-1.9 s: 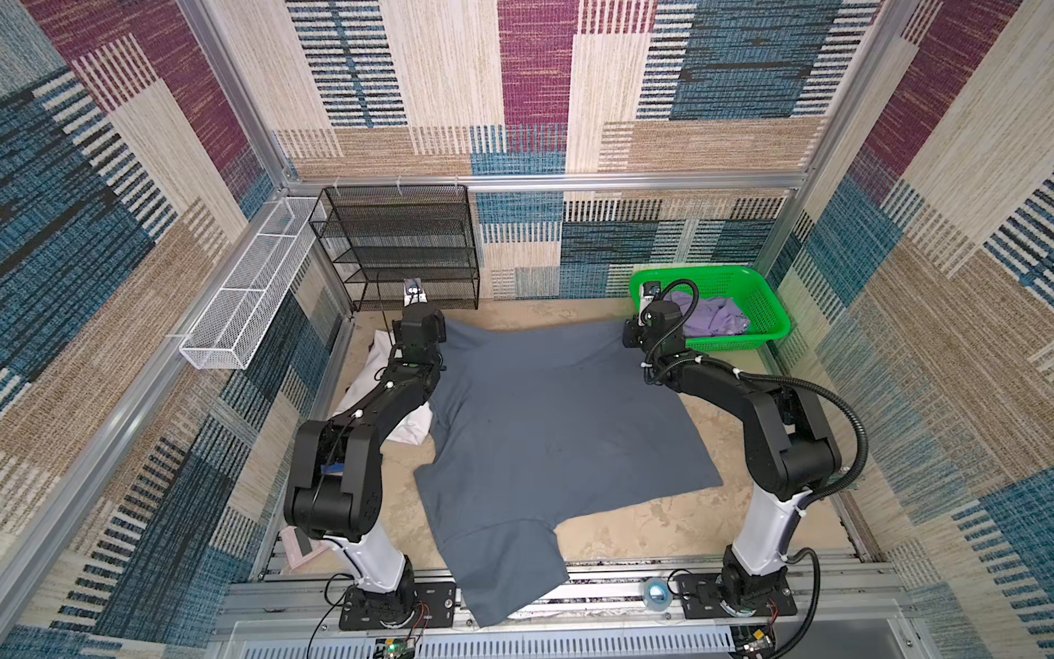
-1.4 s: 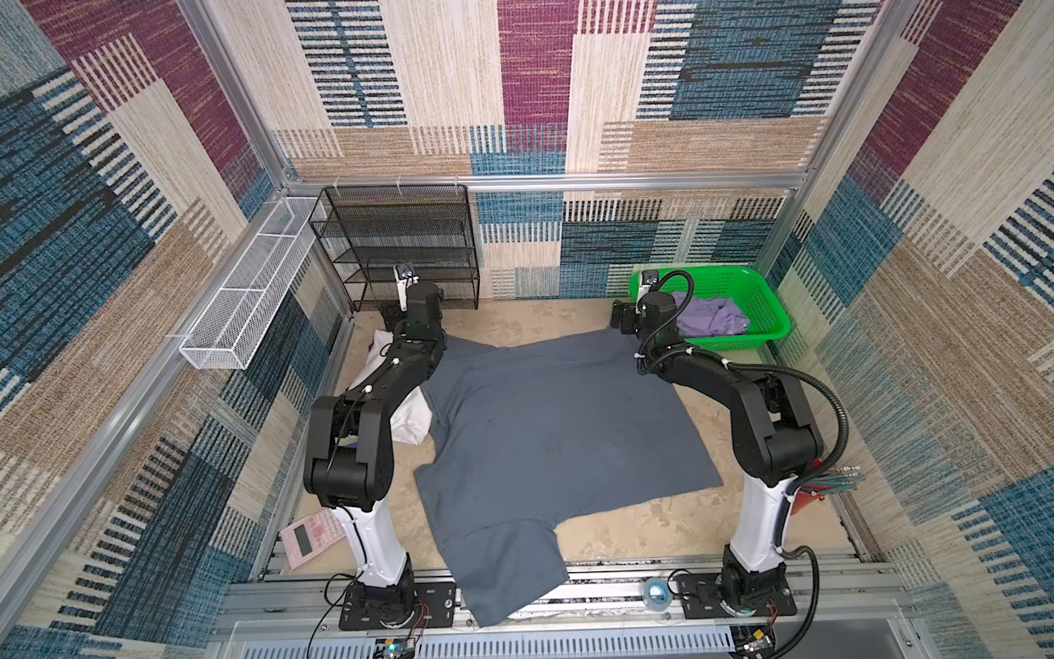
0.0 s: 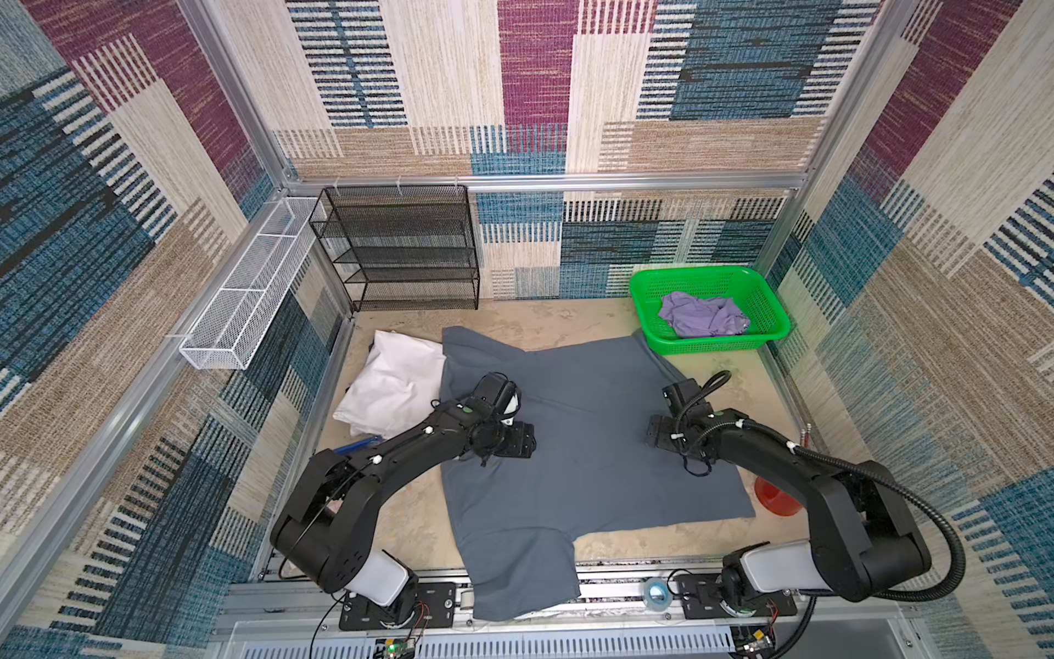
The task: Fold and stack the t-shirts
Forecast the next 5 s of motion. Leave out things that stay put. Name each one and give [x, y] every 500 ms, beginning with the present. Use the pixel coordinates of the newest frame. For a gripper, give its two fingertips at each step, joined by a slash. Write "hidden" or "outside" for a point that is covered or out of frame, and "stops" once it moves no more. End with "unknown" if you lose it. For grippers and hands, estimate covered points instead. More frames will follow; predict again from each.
grey-blue t-shirt: [575, 455] [575, 460] [575, 464] [575, 473] [575, 478] stops
left gripper: [534, 428]/[532, 453] [515, 421]/[515, 446] [497, 415]/[499, 438] [490, 386]/[493, 410] [492, 340]/[493, 363] [490, 331]/[487, 348] [490, 341]/[484, 352] [489, 348]/[484, 356] [483, 385]/[479, 391] [478, 413]/[475, 420] [480, 400]/[476, 406]
right gripper: [654, 420]/[649, 442] [637, 428]/[633, 450] [621, 435]/[617, 459] [623, 401]/[619, 425] [623, 374]/[620, 398] [618, 377]/[617, 402] [620, 379]/[619, 402] [645, 372]/[643, 391] [665, 371]/[664, 383] [671, 370]/[673, 378] [674, 366]/[676, 373]

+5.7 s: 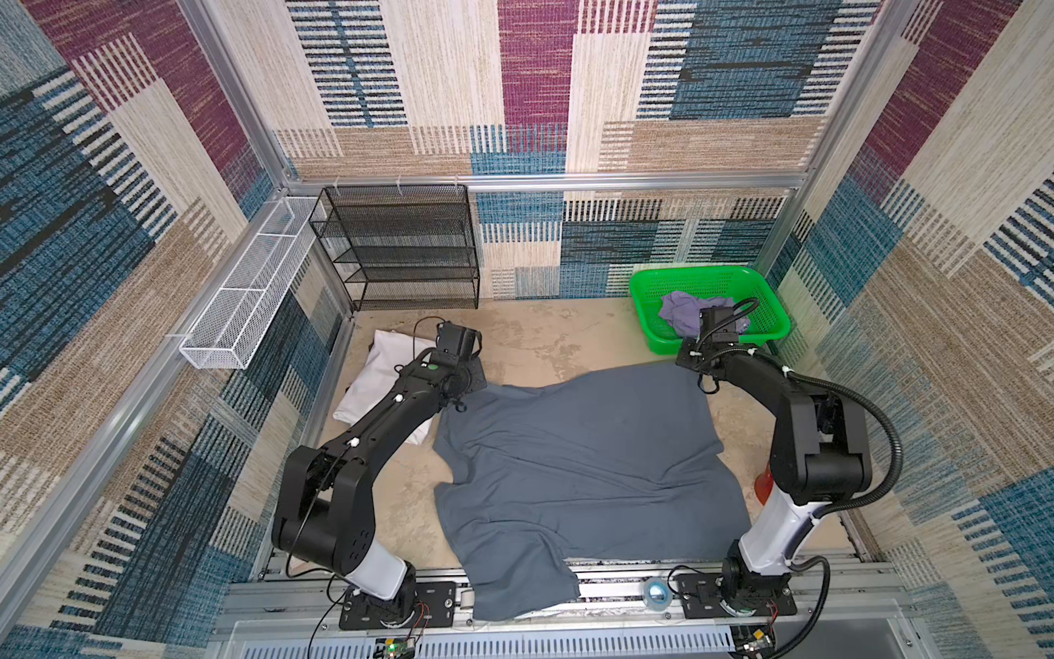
grey-blue t-shirt: [581, 479] [583, 466] [585, 454] [585, 454] [586, 467] [586, 477] stops
left gripper: [483, 382]/[478, 387] [472, 348]/[467, 353] [464, 323]/[460, 328] [468, 334]/[463, 339] [463, 371]/[459, 378] [453, 420]/[457, 439] [453, 465]/[456, 488] [522, 394]/[520, 420] [532, 407]/[527, 432] [537, 410]/[532, 432] [534, 422]/[527, 446]
right gripper: [679, 359]/[680, 366] [691, 342]/[692, 349] [701, 330]/[701, 338] [699, 345]/[699, 353] [701, 370]/[703, 379] [709, 390]/[708, 401] [721, 397]/[716, 414] [670, 389]/[667, 404] stops

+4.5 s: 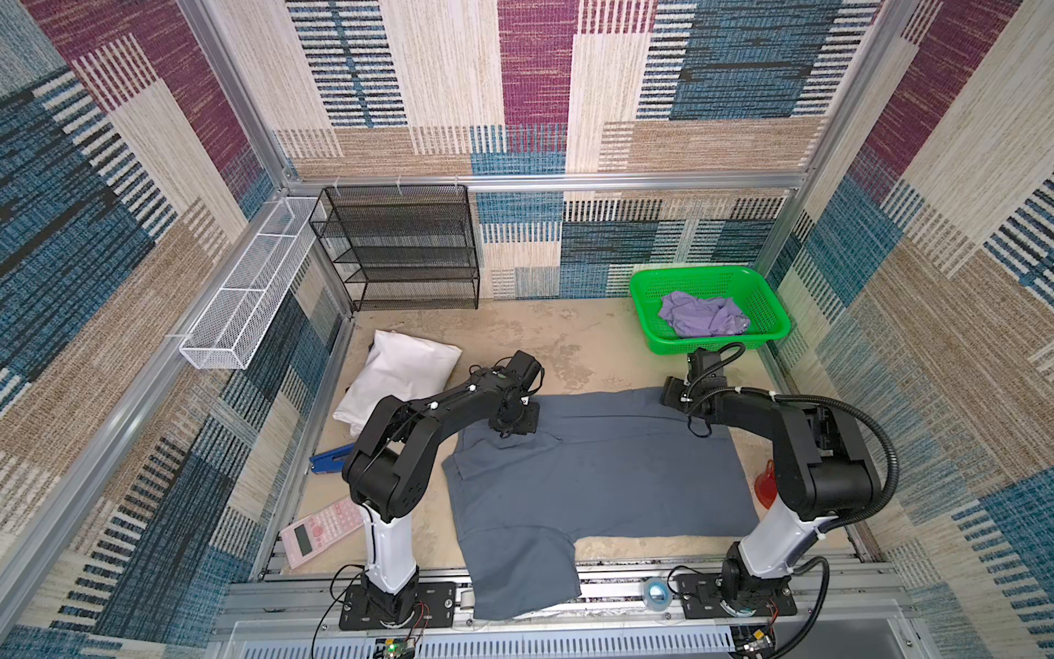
left gripper: [537, 410]/[532, 432] [534, 422]/[527, 446] [527, 465]/[522, 489] [516, 434]/[513, 460] [532, 461]/[531, 488] [543, 459]/[542, 485] [544, 459]/[541, 484] [510, 425]/[508, 446] [483, 384]/[479, 399] [477, 385]/[472, 394] [464, 389]/[459, 395]

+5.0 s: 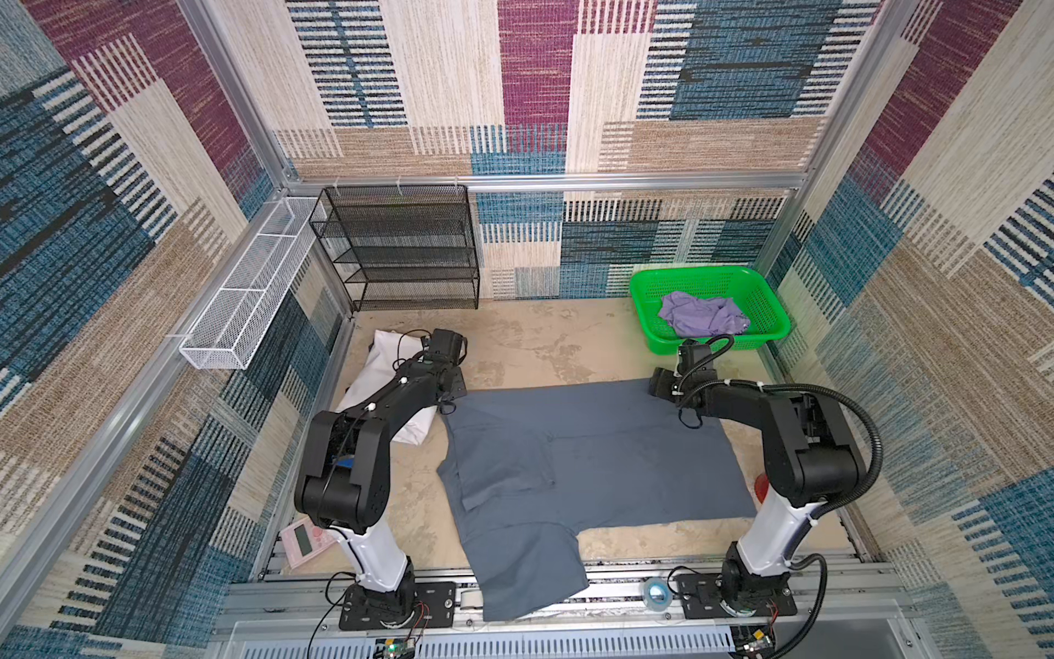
grey-blue t-shirt: [581, 473] [565, 470] [568, 445] [567, 433] [567, 433] [567, 433] [567, 432] [570, 428] stops
left gripper: [464, 389]/[459, 395] [451, 381]/[446, 387] [466, 349]/[461, 356] [471, 320]/[466, 331] [469, 385]/[471, 411] [481, 502]/[476, 529] [478, 520]/[467, 539] [474, 485]/[466, 500] [471, 457]/[465, 469] [472, 461]/[467, 472] [463, 467]/[458, 476]
right gripper: [652, 381]/[651, 392] [634, 371]/[632, 382] [651, 369]/[649, 381] [662, 358]/[660, 369] [651, 382]/[647, 404] [635, 422]/[632, 445] [643, 433]/[641, 457] [661, 459]/[668, 477] [681, 478]/[694, 492] [691, 472]/[701, 486] [696, 460]/[703, 470]

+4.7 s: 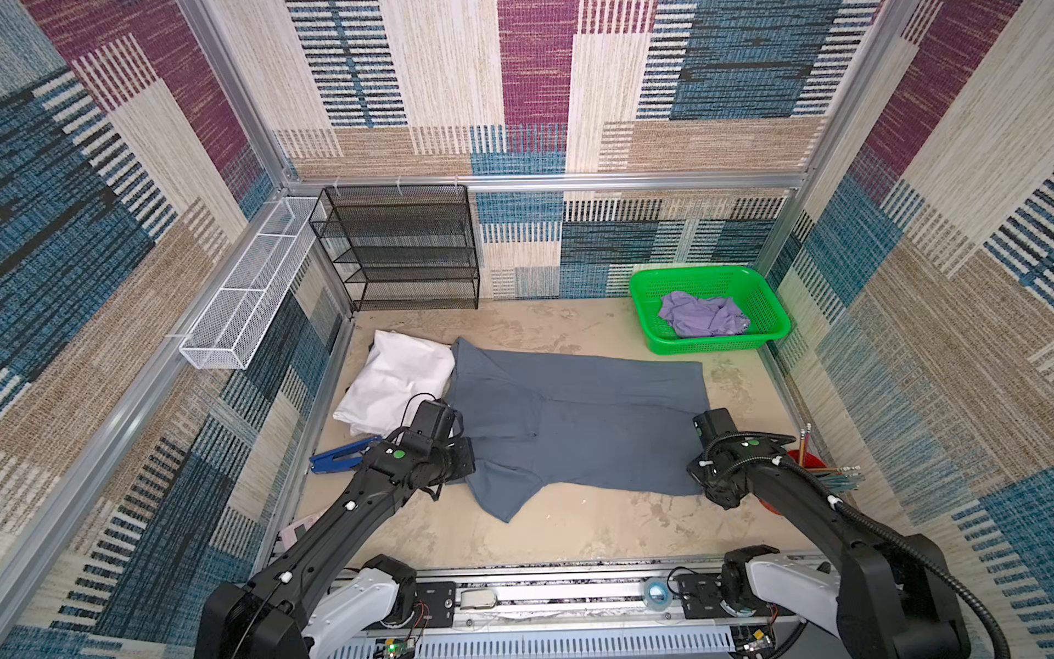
grey-blue t-shirt: [573, 425] [570, 420] [571, 409] [575, 395] stops
left gripper: [473, 461]/[468, 473] [456, 471]/[451, 478] [450, 445]/[445, 451] [451, 392]/[446, 399] [459, 376]/[455, 383] [468, 359]/[463, 367] [486, 366]/[483, 378] [512, 387]/[510, 407] [521, 368]/[521, 388] [532, 342]/[531, 364] [512, 369]/[510, 388]
right gripper: [690, 470]/[700, 483] [700, 453]/[705, 461] [702, 446]/[706, 455] [702, 409]/[705, 417] [695, 396]/[697, 405] [688, 384]/[690, 393] [674, 384]/[674, 395] [657, 392]/[652, 406] stops

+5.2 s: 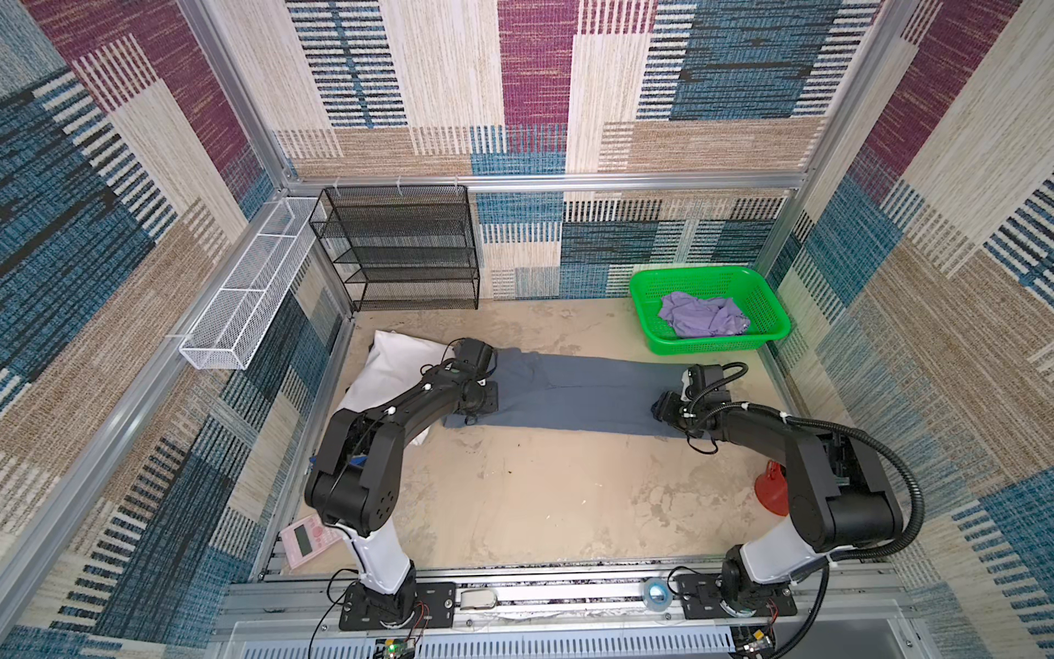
grey-blue t-shirt: [581, 392] [580, 395] [581, 395] [580, 404] [578, 418] [579, 416] [579, 416] [578, 425] [578, 428] [571, 424] [560, 418]
left gripper: [496, 394]/[492, 410] [468, 410]/[465, 419] [474, 404]/[471, 414] [461, 430]/[456, 438] [453, 440]/[448, 448] [473, 405]/[472, 419] [505, 384]/[502, 398] [528, 344]/[524, 358] [538, 330]/[535, 346] stops
right gripper: [657, 400]/[654, 414] [667, 413]/[664, 425] [667, 412]/[665, 423] [670, 412]/[669, 422] [679, 414]/[679, 423] [649, 394]/[645, 409] [628, 410]/[623, 424] [591, 445]/[583, 462] [574, 427]/[568, 444] [570, 417]/[564, 433] [565, 435]/[557, 452]

